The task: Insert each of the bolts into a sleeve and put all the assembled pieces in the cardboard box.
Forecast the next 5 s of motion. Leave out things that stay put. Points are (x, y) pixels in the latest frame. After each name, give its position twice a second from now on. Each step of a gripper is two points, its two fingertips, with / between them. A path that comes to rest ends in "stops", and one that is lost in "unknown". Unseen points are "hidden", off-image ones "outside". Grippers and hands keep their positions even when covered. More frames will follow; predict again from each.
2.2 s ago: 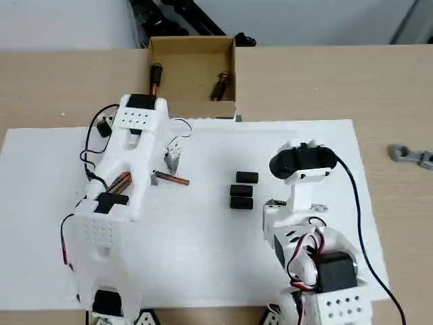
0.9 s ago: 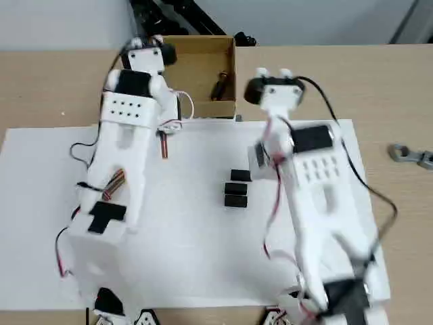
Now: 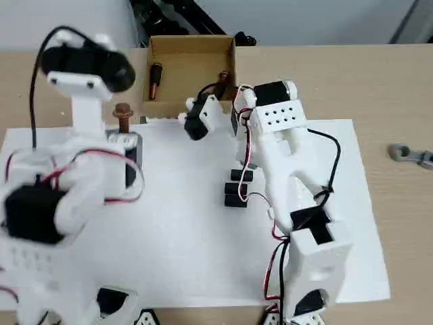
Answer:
copper bolt: (126, 134) (89, 145) (90, 149) (91, 150) (91, 150) (91, 150) (91, 144) (107, 121) (153, 102) (193, 105) (203, 112)
black sleeve: (242, 175) (242, 175) (242, 175) hidden hidden hidden (279, 160) (256, 162) (221, 160) stops
left gripper: (118, 132)/(133, 133) (81, 146)/(97, 146) (83, 151)/(98, 151) (83, 152)/(99, 152) (83, 152)/(99, 152) (83, 152)/(99, 152) (84, 145)/(99, 145) (100, 120)/(116, 121) (147, 98)/(163, 100) (188, 99)/(204, 100) (198, 106)/(215, 108)
right gripper: (248, 169)/(253, 150) (243, 174)/(248, 155) (237, 181)/(242, 163) (234, 182)/(239, 167) (233, 180)/(237, 167) (240, 156)/(246, 143) (257, 160)/(276, 150) (243, 166)/(266, 159) (211, 164)/(230, 155) (208, 162)/(226, 152) (209, 164)/(227, 151)

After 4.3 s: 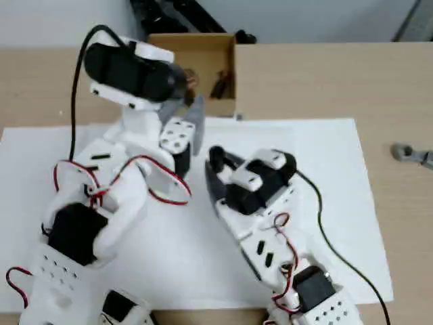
copper bolt: (189, 102) (199, 110) (210, 117) (215, 121) (214, 124) (218, 133) (213, 135) (218, 143) (223, 150) (219, 116) (215, 83)
black sleeve: (216, 158) (218, 159) (219, 160) (220, 160) (221, 159) hidden hidden hidden (223, 152) (219, 117) (215, 82)
left gripper: (183, 97)/(200, 97) (194, 103)/(211, 105) (205, 109)/(221, 112) (210, 114)/(227, 117) (210, 118)/(225, 121) (213, 128)/(227, 131) (208, 129)/(224, 131) (206, 136)/(231, 143) (204, 144)/(237, 154) (153, 137)/(177, 142) (101, 130)/(117, 131)
right gripper: (207, 162)/(225, 152) (208, 163)/(227, 151) (210, 165)/(228, 150) (211, 165)/(228, 148) (212, 163)/(227, 148) (215, 164)/(231, 148) (212, 163)/(227, 146) (213, 161)/(229, 145) (214, 160)/(231, 144) (210, 122)/(227, 111) (205, 84)/(223, 78)

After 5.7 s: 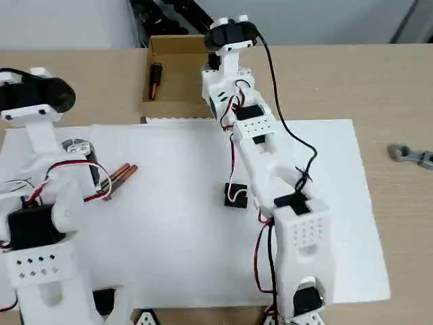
copper bolt: (214, 65) (214, 72) (204, 74) (191, 79) stops
copper bolt: (112, 178) (112, 178) (112, 178) (112, 178) (112, 178) (112, 178) (110, 177) (109, 177) (122, 176) (132, 174) (134, 171)
copper bolt: (120, 181) (120, 181) (120, 181) (120, 181) (120, 181) (120, 181) (118, 181) (116, 182) (127, 182) (135, 182) (136, 182)
black sleeve: (214, 62) (214, 70) (206, 71) (194, 74) stops
left gripper: (70, 140)/(85, 141) (68, 140)/(83, 139) (72, 150)/(92, 147) (79, 160)/(102, 163) (92, 171)/(116, 188) (100, 169)/(117, 188) (104, 171)/(119, 189) (105, 170)/(115, 190) (119, 167)/(123, 188) (128, 165)/(130, 183) (131, 165)/(130, 175)
right gripper: (205, 67)/(221, 64) (206, 76)/(221, 72) (206, 74)/(229, 70) (210, 71)/(234, 68) (220, 77)/(244, 70) (233, 85)/(256, 79) (235, 87)/(258, 82) (235, 87)/(258, 82) (235, 89)/(259, 84) stops

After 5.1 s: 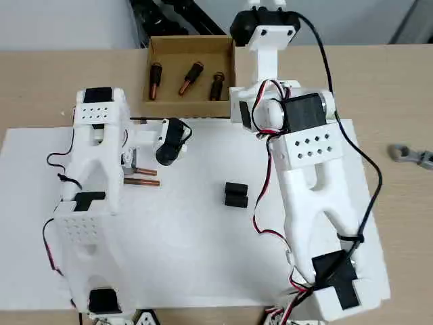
copper bolt: (134, 170) (140, 166) (147, 162) (153, 158) (153, 158) (153, 158) (151, 157) (150, 156) (148, 154) (139, 139) (141, 92)
copper bolt: (136, 181) (136, 181) (136, 181) (135, 181) (135, 181) (135, 181) (134, 185) (132, 188) (131, 192) stops
black sleeve: (236, 189) (236, 189) (236, 189) (236, 189) (236, 189) (236, 189) (235, 188) (233, 188) (232, 188) (229, 184) (229, 185)
left gripper: (131, 165)/(131, 174) (136, 160)/(136, 169) (140, 155)/(141, 164) (145, 150)/(147, 159) (145, 119)/(150, 126) (133, 163)/(144, 158) (136, 162)/(147, 156) (140, 161)/(149, 155) (143, 160)/(152, 154) (137, 144)/(145, 138) (137, 93)/(147, 92)
right gripper: (235, 91)/(259, 85) (232, 92)/(256, 87) (230, 94)/(253, 88) (227, 95)/(250, 89) (226, 95)/(250, 89) (247, 131)/(268, 125) (247, 139)/(267, 133) (246, 148)/(267, 142) (246, 156)/(266, 150) (236, 162)/(253, 152) (233, 180)/(244, 162)

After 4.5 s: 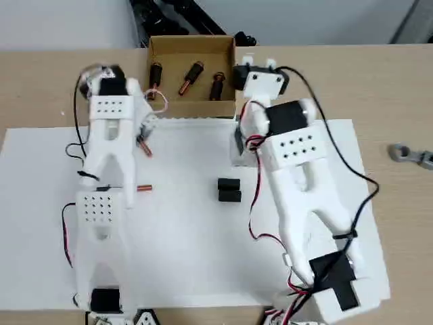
copper bolt: (139, 139) (141, 92) (84, 58) (68, 109) (55, 150) stops
black sleeve: (230, 196) (230, 196) (230, 196) (230, 196) (230, 196) (230, 196) (230, 209) (230, 222) (225, 248) (222, 266) hidden
left gripper: (137, 144)/(145, 138) (137, 93)/(147, 92) (76, 58)/(93, 57) (59, 110)/(78, 108) (46, 151)/(66, 149) stops
right gripper: (236, 162)/(253, 152) (233, 180)/(244, 162) (228, 188)/(235, 169) (225, 188)/(231, 169) (222, 187)/(229, 169) (222, 186)/(228, 168) (218, 199)/(225, 181) (214, 213)/(222, 194) (215, 213)/(223, 194) (217, 206)/(223, 189) (217, 200)/(223, 187)

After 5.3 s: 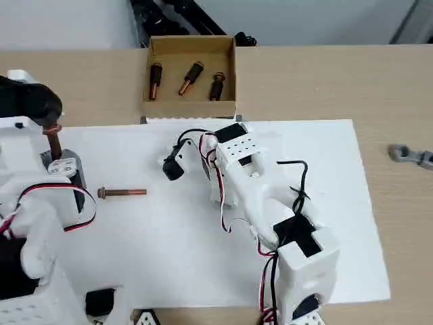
copper bolt: (55, 150) (55, 150) (61, 142) (77, 124) (138, 105) (195, 105) (209, 114) (211, 116) (213, 117) (215, 119) (218, 122)
black sleeve: hidden hidden (252, 145) (227, 155) (216, 162) (221, 165) (224, 161) (224, 157) (224, 155) (224, 155) hidden
left gripper: (47, 152)/(67, 150) (47, 152)/(67, 150) (53, 144)/(73, 142) (69, 124)/(87, 124) (131, 103)/(148, 104) (188, 103)/(205, 104) (203, 111)/(219, 113) (205, 112)/(221, 115) (207, 114)/(224, 116) (210, 116)/(226, 118) (212, 119)/(227, 121)
right gripper: (217, 200)/(223, 188) (239, 169)/(253, 158) (242, 152)/(261, 142) (216, 157)/(235, 146) (205, 164)/(224, 153) (210, 167)/(230, 160) (213, 166)/(233, 157) (213, 162)/(232, 151) stops

